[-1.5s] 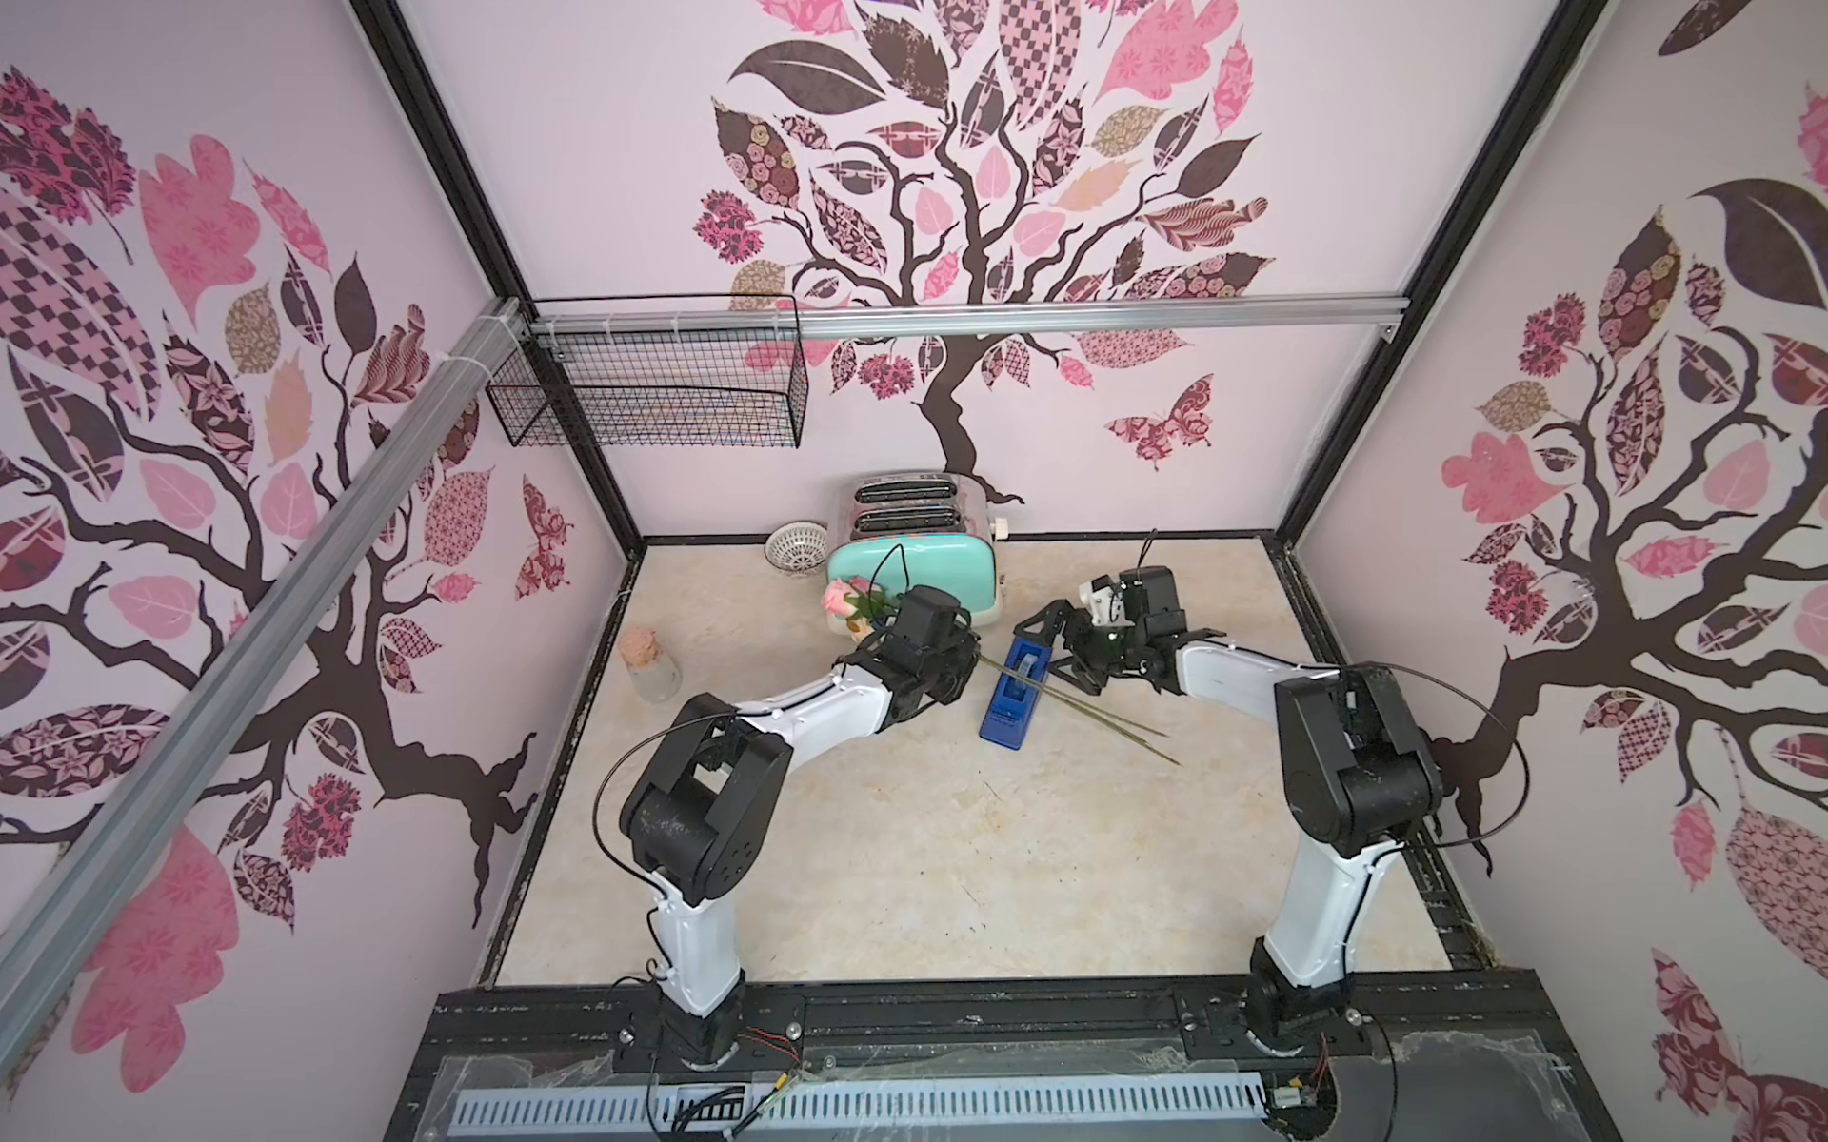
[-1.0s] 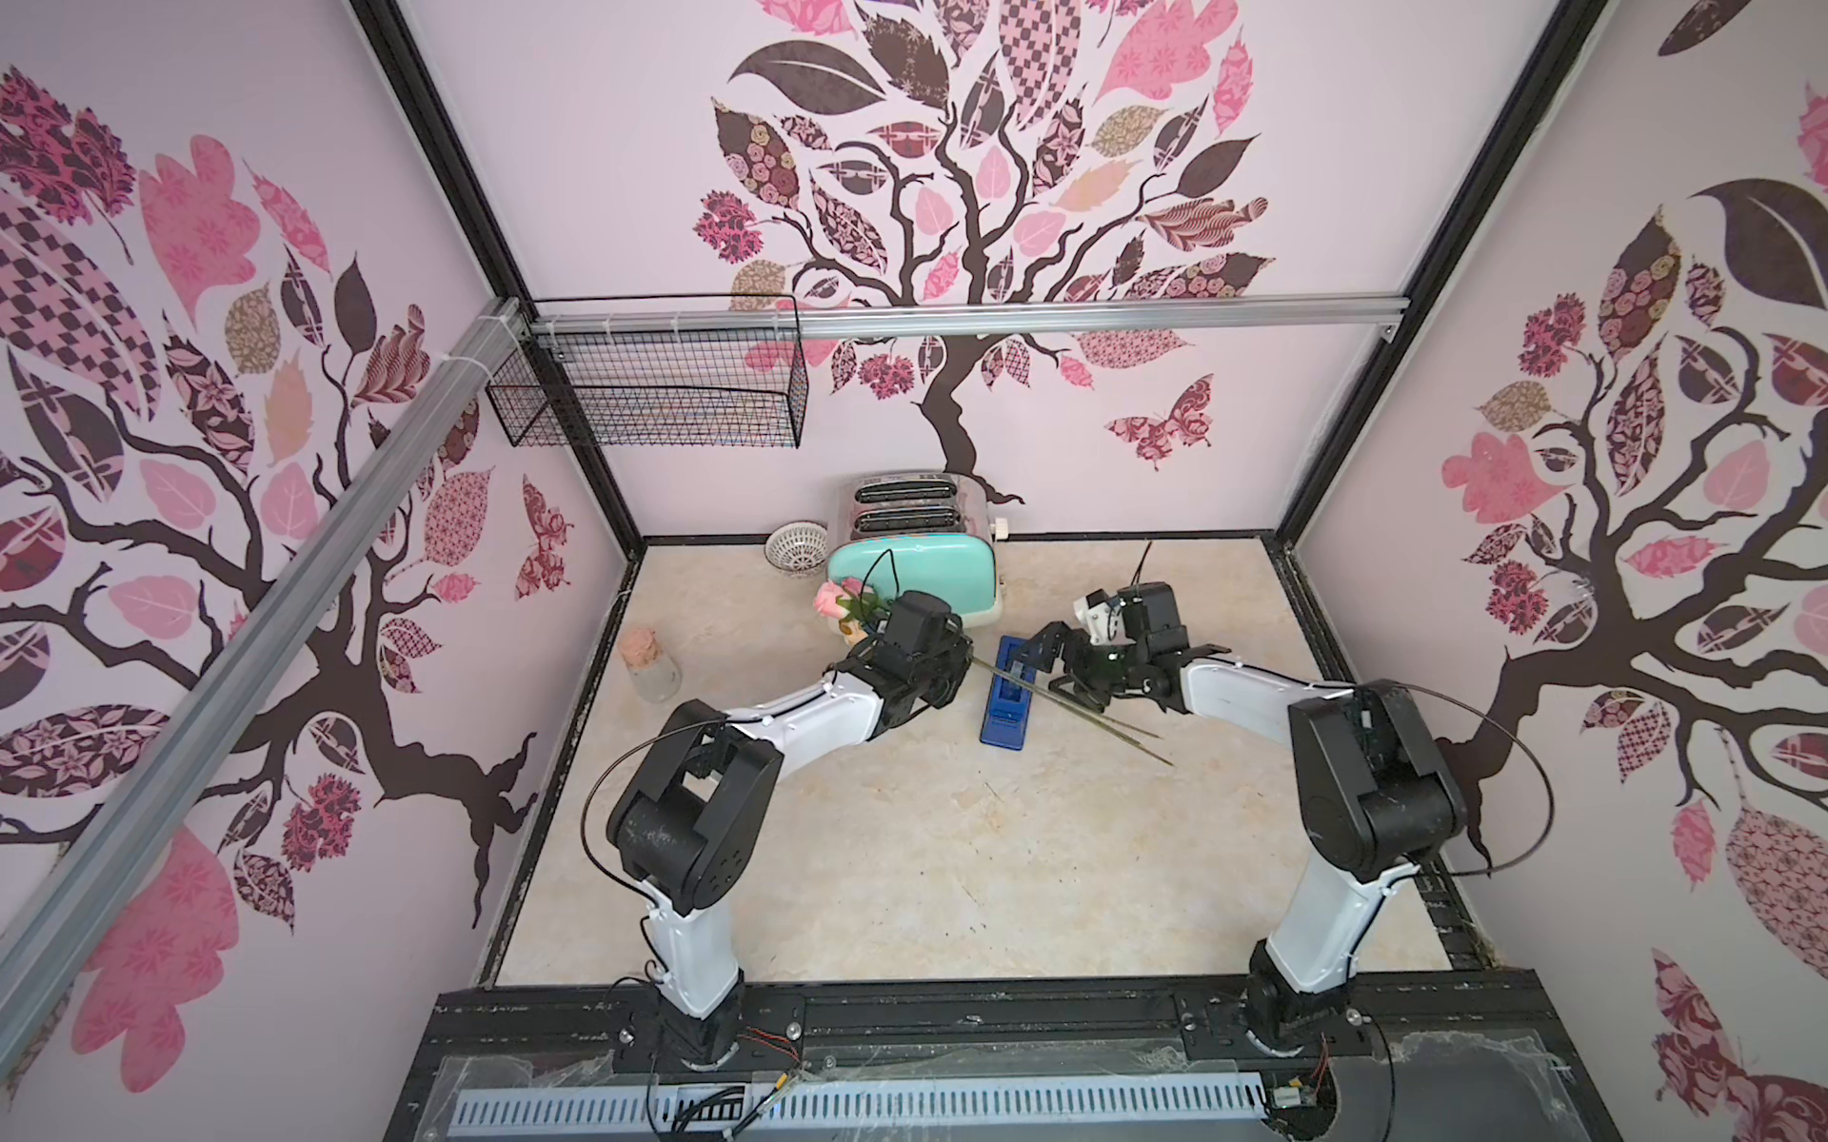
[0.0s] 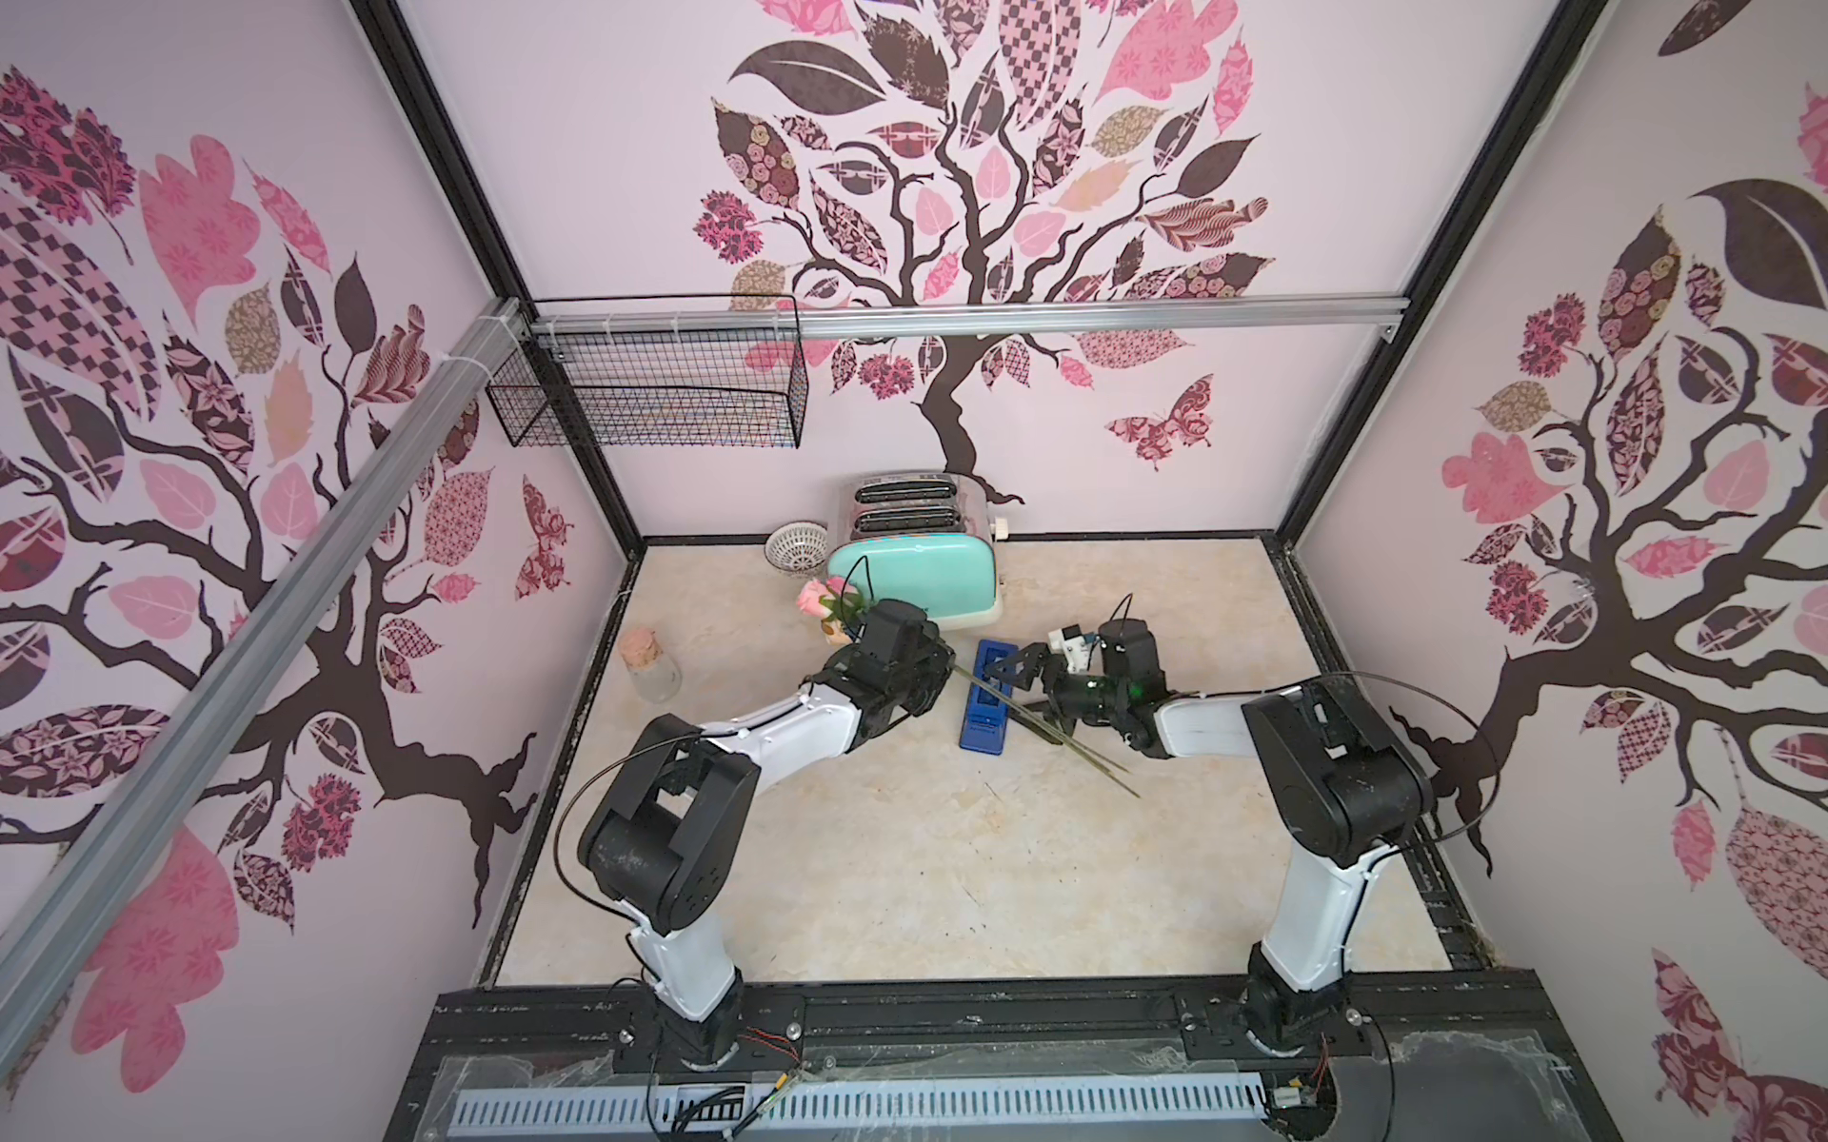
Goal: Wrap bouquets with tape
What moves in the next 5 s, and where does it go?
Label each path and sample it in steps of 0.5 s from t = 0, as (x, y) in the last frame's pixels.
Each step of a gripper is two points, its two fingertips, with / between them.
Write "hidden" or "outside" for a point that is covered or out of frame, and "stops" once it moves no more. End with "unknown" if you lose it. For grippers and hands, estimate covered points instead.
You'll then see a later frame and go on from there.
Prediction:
blue tape dispenser: (988, 697) (969, 705) (950, 713) stops
robot's left gripper: (950, 656)/(950, 656) (902, 680)/(902, 680) (913, 672)/(913, 672) (921, 667)/(921, 667) (920, 666)/(920, 666) (921, 666)/(921, 666) (918, 676)/(925, 660) (919, 681)/(926, 664) (930, 675)/(936, 660) (938, 680)/(941, 671) (941, 675)/(941, 675)
robot's right gripper: (985, 671)/(1006, 713) (932, 694)/(952, 736) (973, 676)/(1001, 704) (966, 699)/(977, 713) (960, 709)/(963, 717) (958, 712)/(960, 715) (959, 720)/(960, 722) (959, 713)/(961, 713) (962, 700)/(964, 698) stops

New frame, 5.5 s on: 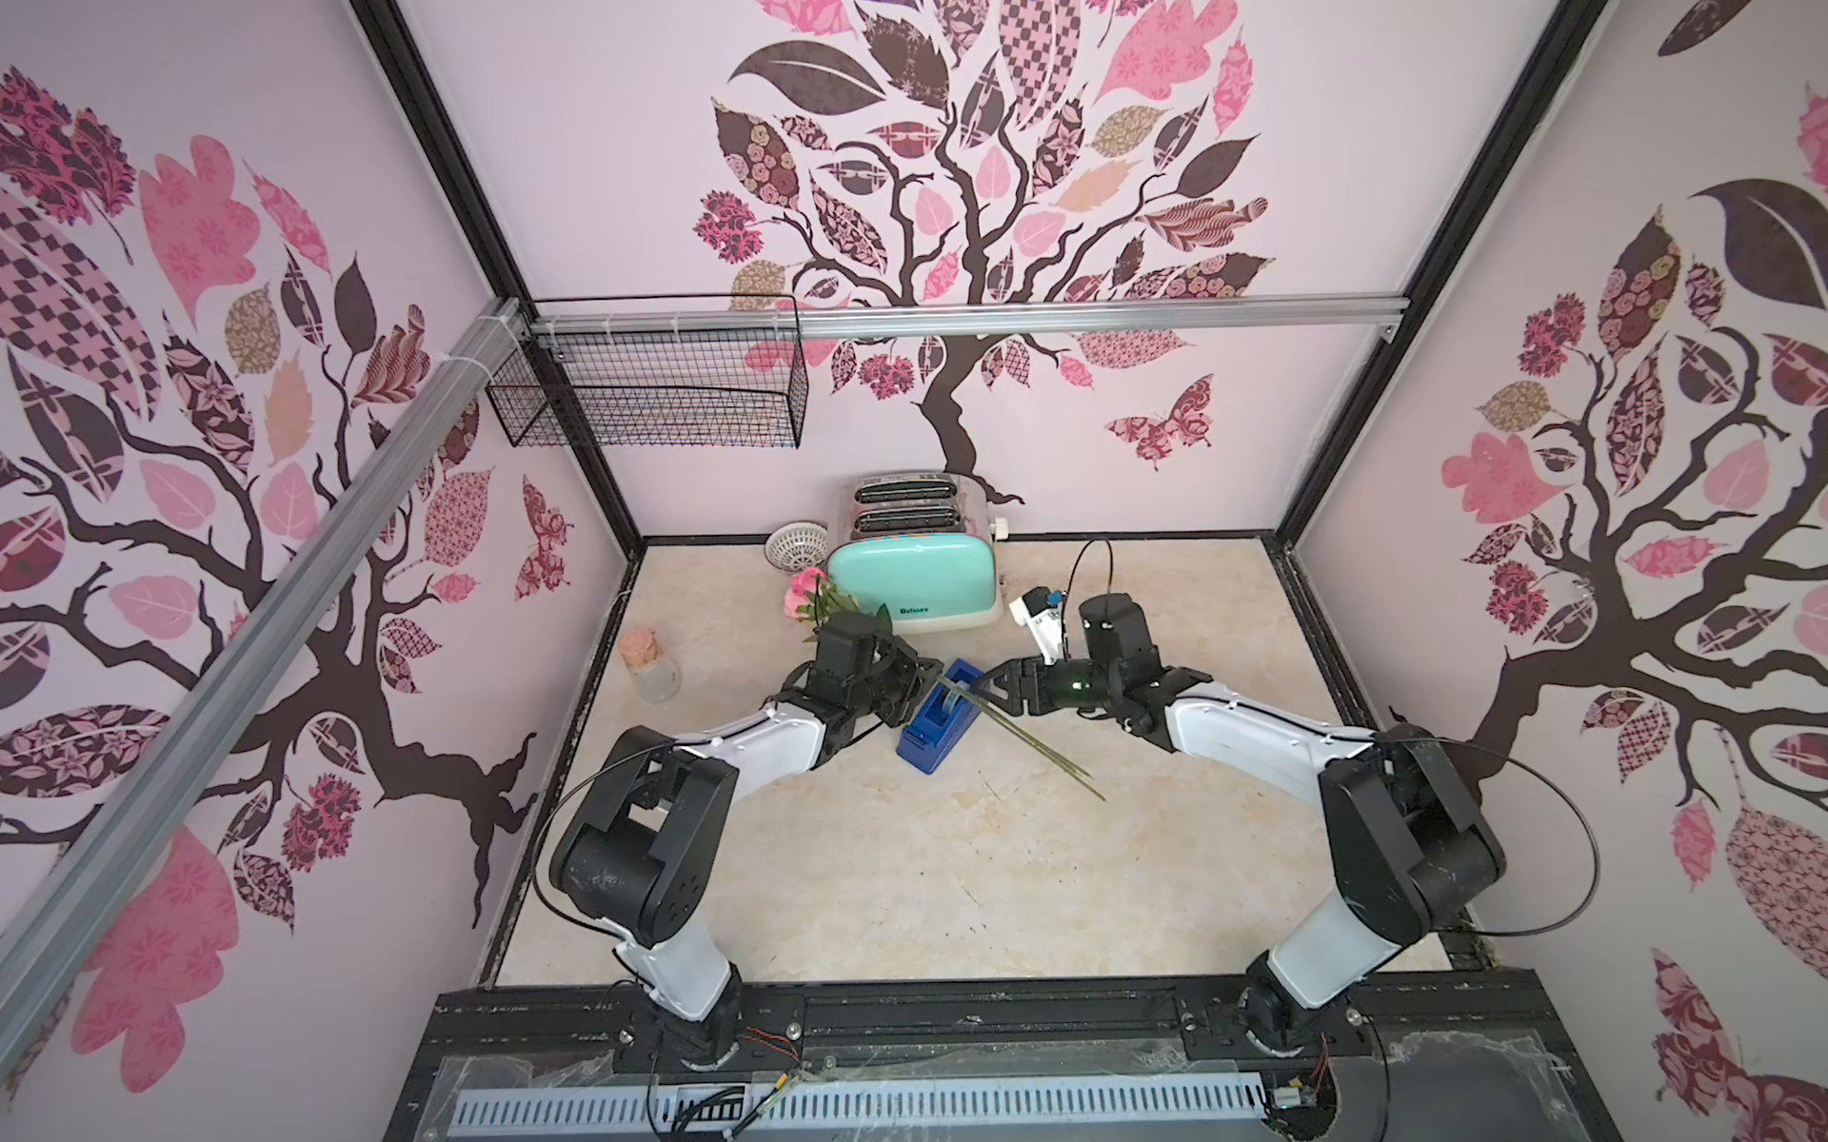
robot's right gripper: (969, 688)/(992, 683) (954, 695)/(965, 705) (965, 685)/(980, 695) (963, 697)/(972, 703) (961, 706)/(963, 710) (961, 706)/(963, 706) (960, 711)/(963, 709) (969, 710)/(972, 707) (957, 710)/(976, 695) (957, 713)/(971, 715) (964, 712)/(966, 712)

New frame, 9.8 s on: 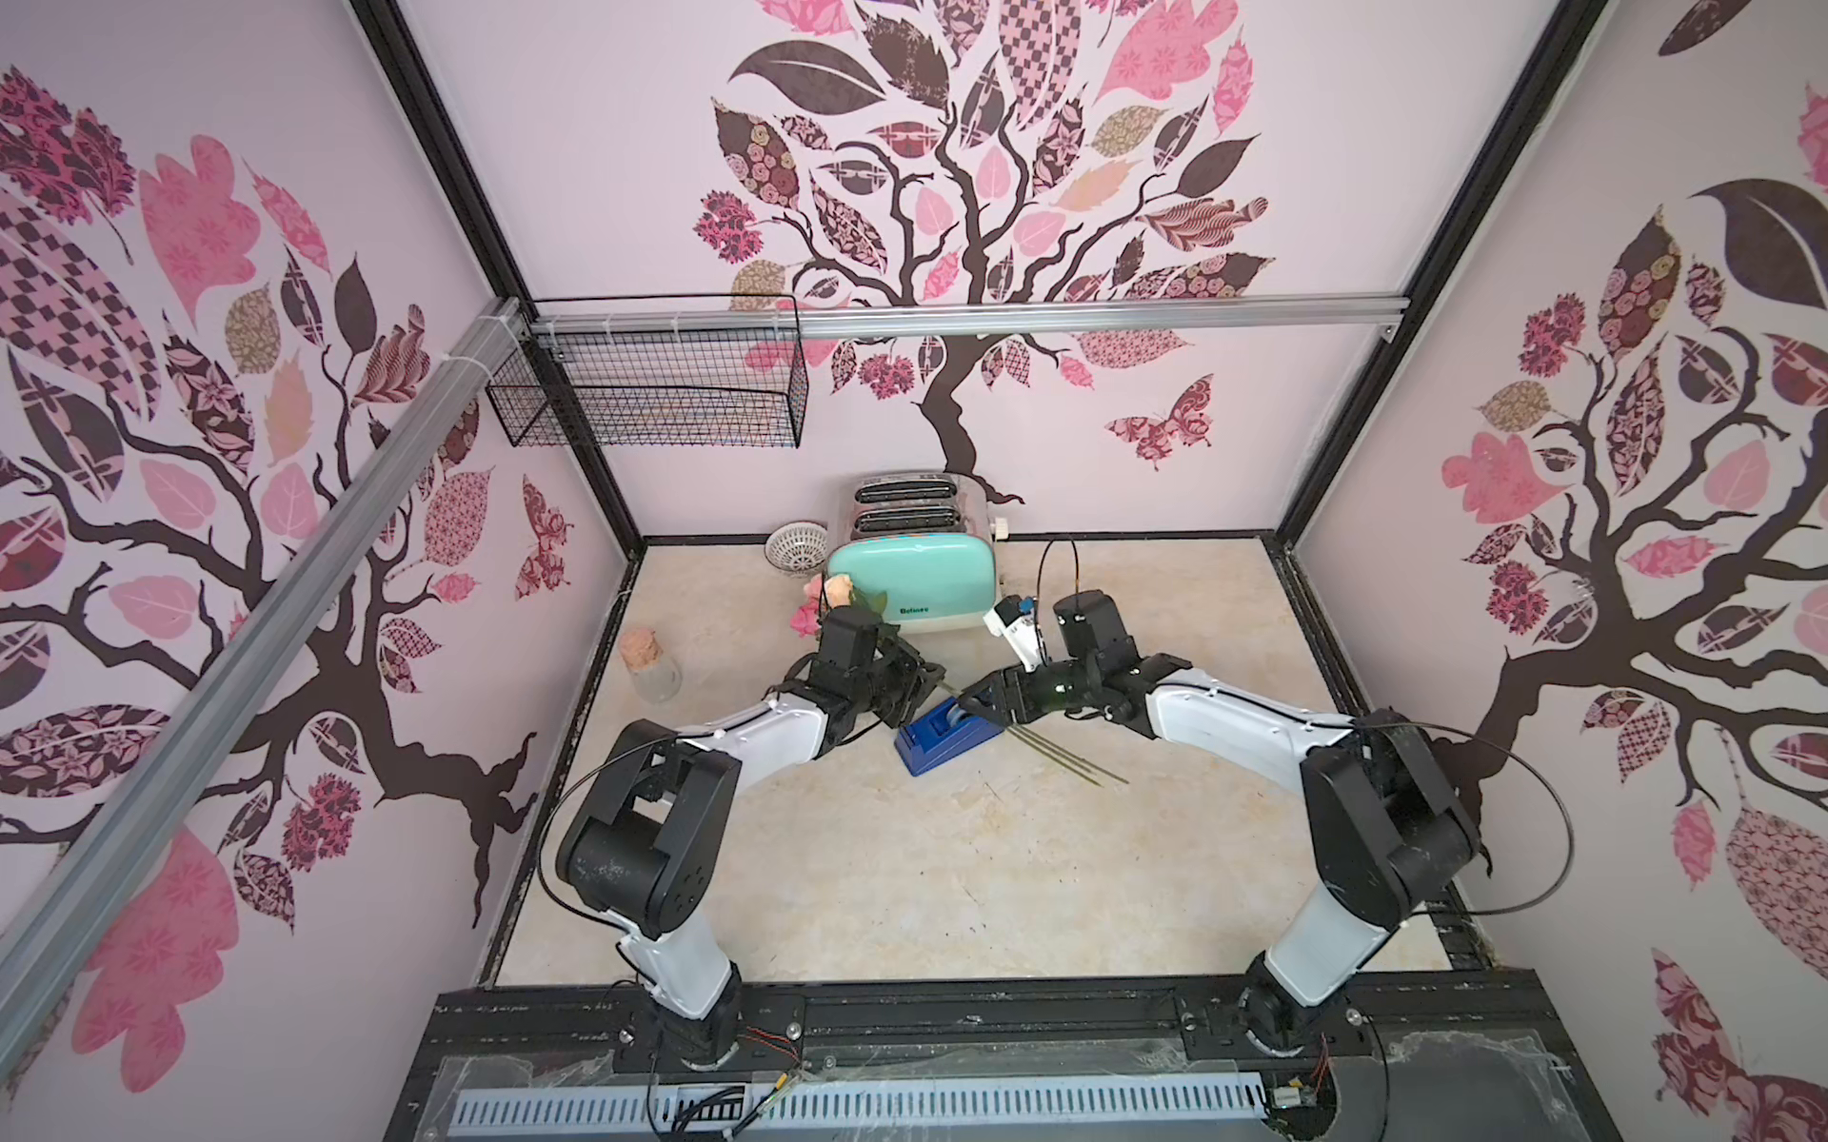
robot's right gripper: (958, 704)/(978, 695) (967, 709)/(968, 710) (957, 721)/(960, 720) (964, 733)/(966, 729) (955, 729)/(972, 706) (966, 694)/(987, 692) (958, 728)/(964, 732) (953, 735)/(956, 735) (961, 741)/(965, 738) (956, 734)/(982, 715) (1008, 714)/(1017, 713)

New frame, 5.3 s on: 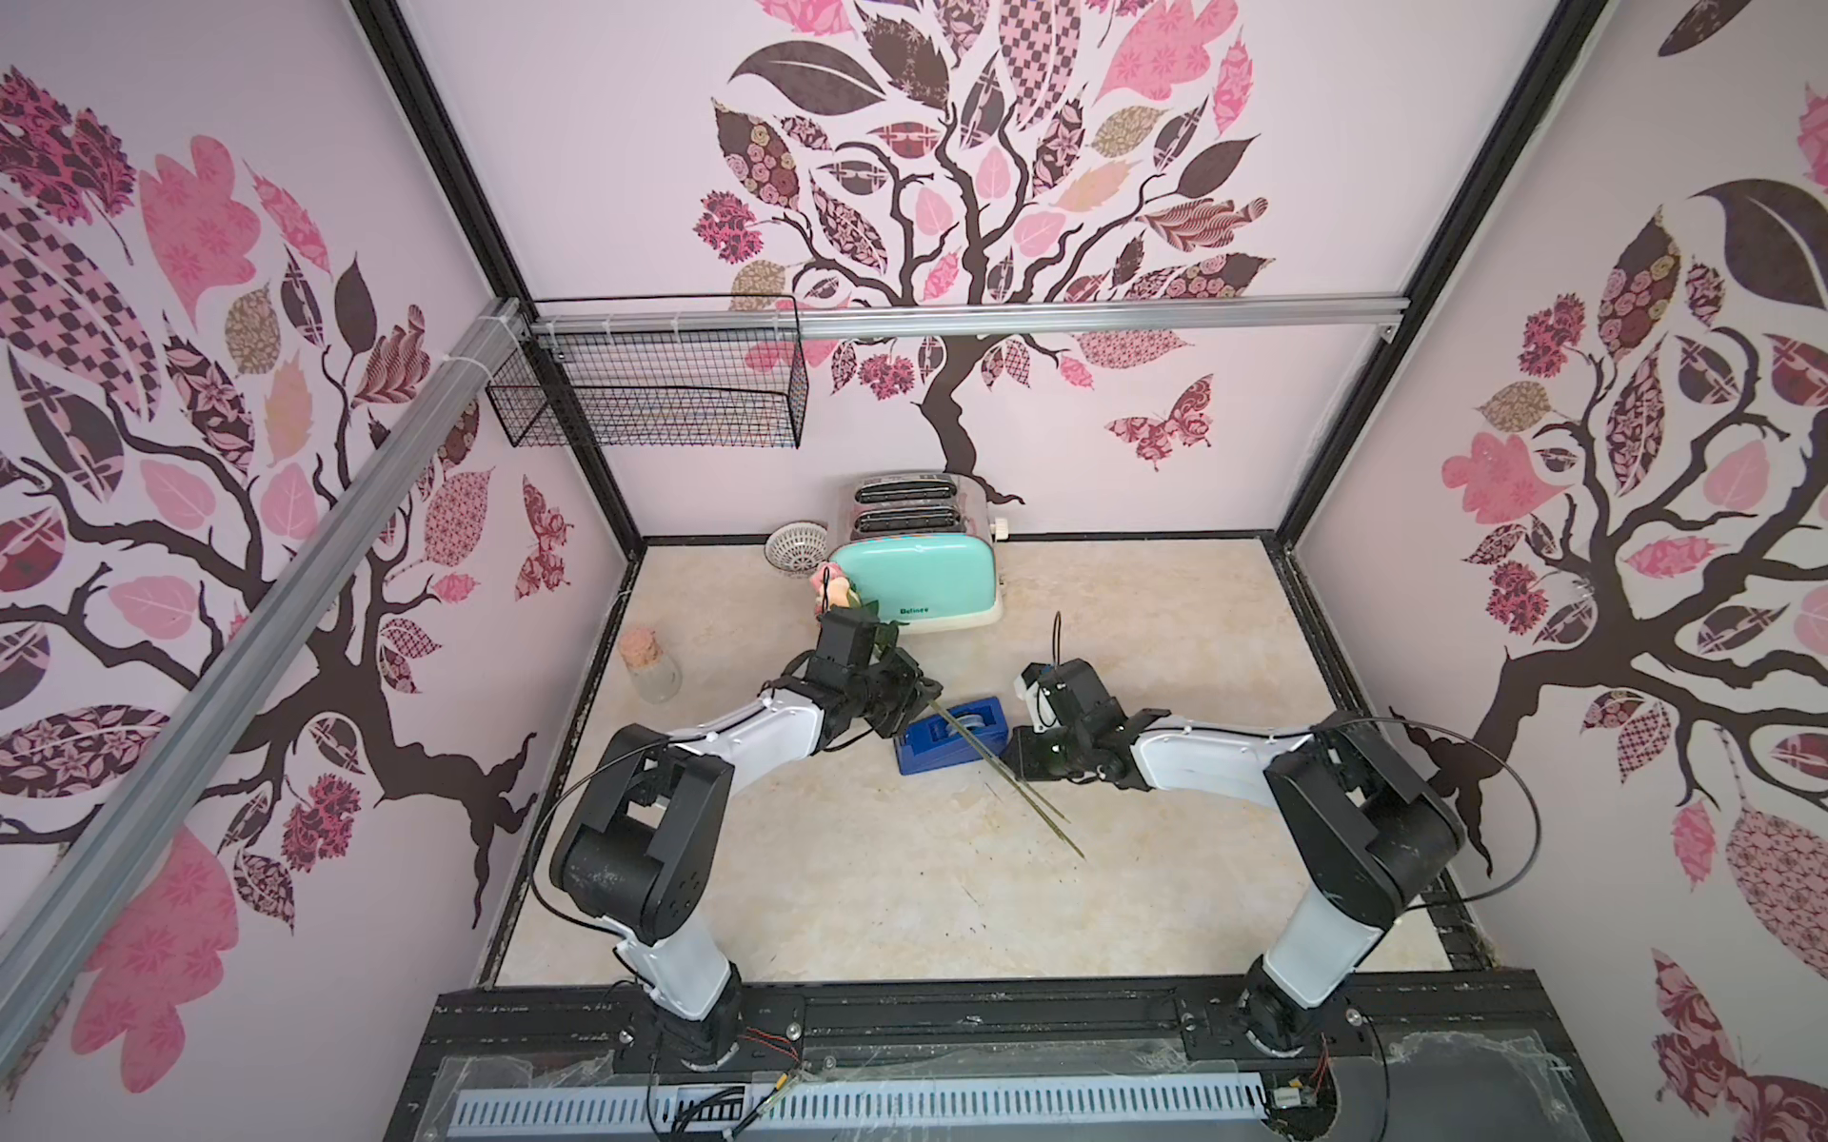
pink rose bouquet with green stems: (920, 685) (902, 688) (894, 685) (894, 679) (891, 674) (883, 682) (883, 679) (888, 676) (894, 671) (893, 677) (891, 689)
robot's right gripper: (999, 759)/(1008, 759) (962, 715)/(972, 714) (966, 716)/(993, 717) (944, 728)/(956, 737) (939, 744)/(940, 745) (940, 744)/(943, 742) (952, 732)/(954, 729) (936, 730)/(966, 704) (937, 727)/(946, 733) (939, 733)/(941, 732) (950, 737)/(952, 734)

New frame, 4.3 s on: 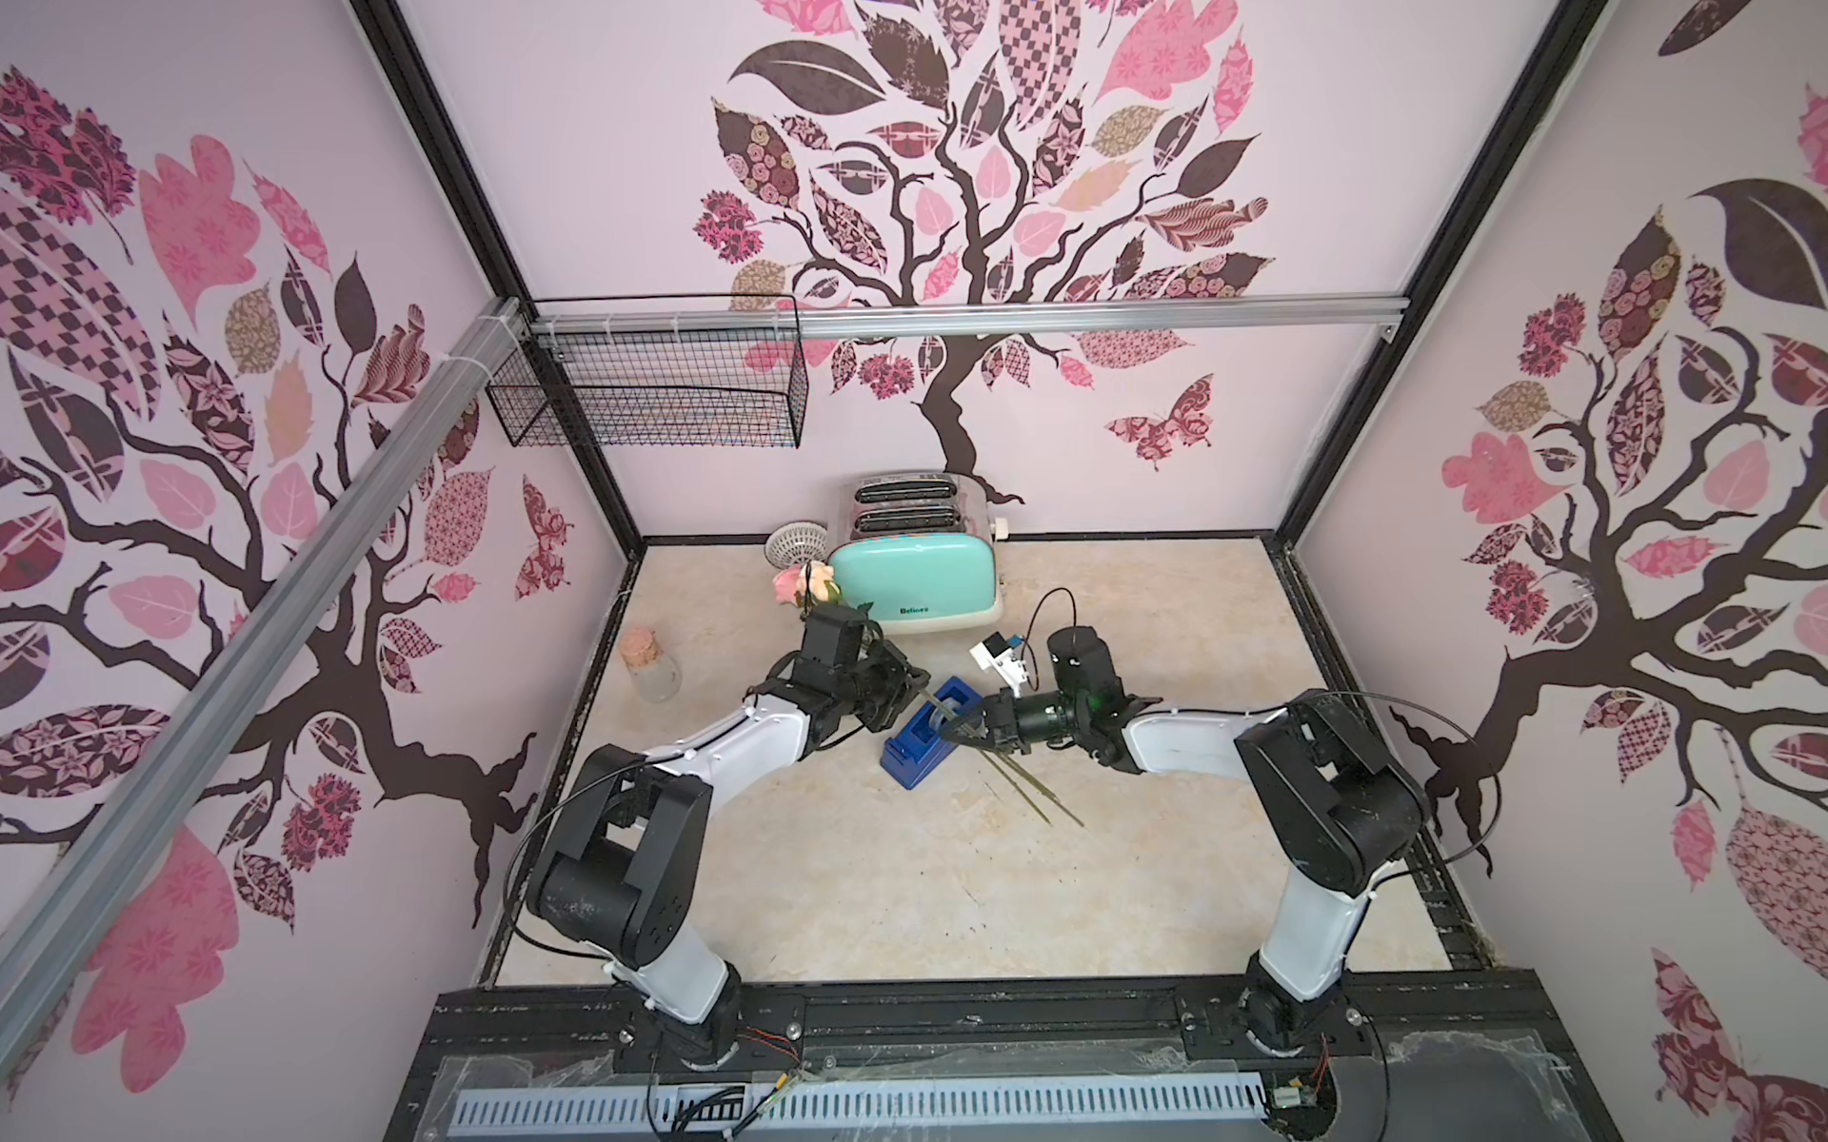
pink rose bouquet with green stems: (894, 671) (892, 683) (890, 695) stops
robot's left gripper: (927, 677)/(927, 677) (922, 683)/(926, 673) (925, 690)/(925, 690) (906, 702)/(906, 702) stops
robot's right gripper: (942, 735)/(943, 736) (941, 740)/(943, 738) (954, 736)/(956, 733) (907, 767)/(940, 737) (914, 762)/(929, 762) (920, 767)/(921, 767) (923, 779)/(925, 777) (934, 762)/(936, 759) (920, 776)/(938, 750) (932, 725)/(968, 706) (933, 696)/(978, 699)

